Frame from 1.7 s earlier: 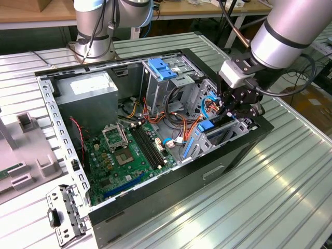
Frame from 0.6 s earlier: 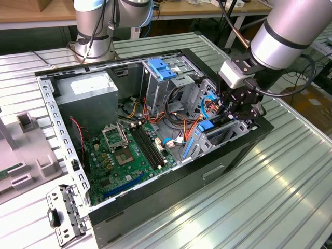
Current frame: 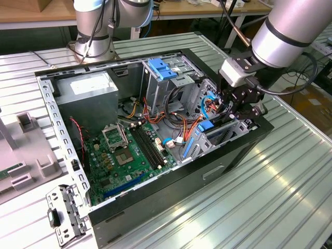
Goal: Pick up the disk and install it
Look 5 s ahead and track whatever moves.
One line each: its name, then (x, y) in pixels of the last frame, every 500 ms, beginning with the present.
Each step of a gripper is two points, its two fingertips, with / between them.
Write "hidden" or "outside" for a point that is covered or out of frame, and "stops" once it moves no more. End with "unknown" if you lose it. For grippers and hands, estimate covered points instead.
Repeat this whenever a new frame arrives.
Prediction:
gripper: (225, 109)/(231, 116) (225, 108)/(231, 115) (228, 111)/(228, 112) (230, 111)/(230, 111) (230, 111)/(230, 112) (230, 112)/(230, 112) (232, 109)/(232, 109) (235, 106)/(235, 106) (238, 103)/(238, 103) stops

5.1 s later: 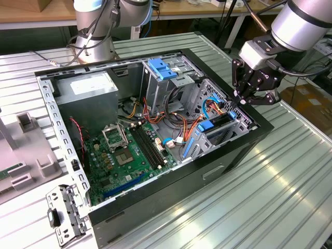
gripper: (239, 102)/(239, 102) (239, 102)/(239, 102) (237, 100)/(241, 104) (235, 97)/(244, 107) (235, 96)/(244, 107) (234, 97)/(243, 107) (233, 97)/(242, 107) (233, 97)/(242, 107) (233, 96)/(242, 106) (231, 97)/(240, 107) (230, 97)/(239, 107)

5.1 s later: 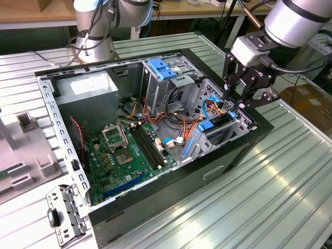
gripper: (230, 96)/(239, 107) (226, 94)/(235, 104) (224, 94)/(232, 105) (223, 95)/(232, 105) (223, 96)/(231, 106) (222, 96)/(231, 107) (222, 97)/(231, 107) (222, 97)/(231, 107) (224, 100)/(228, 105) stops

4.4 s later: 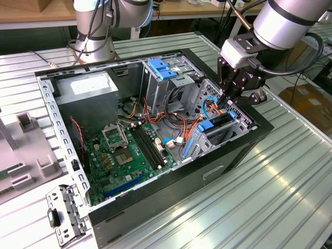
gripper: (225, 101)/(227, 103) (225, 102)/(227, 104) (225, 102)/(227, 105) (225, 103)/(226, 105) (225, 105)/(227, 107) (226, 106)/(227, 108) (225, 107)/(227, 109) (226, 109)/(228, 111) stops

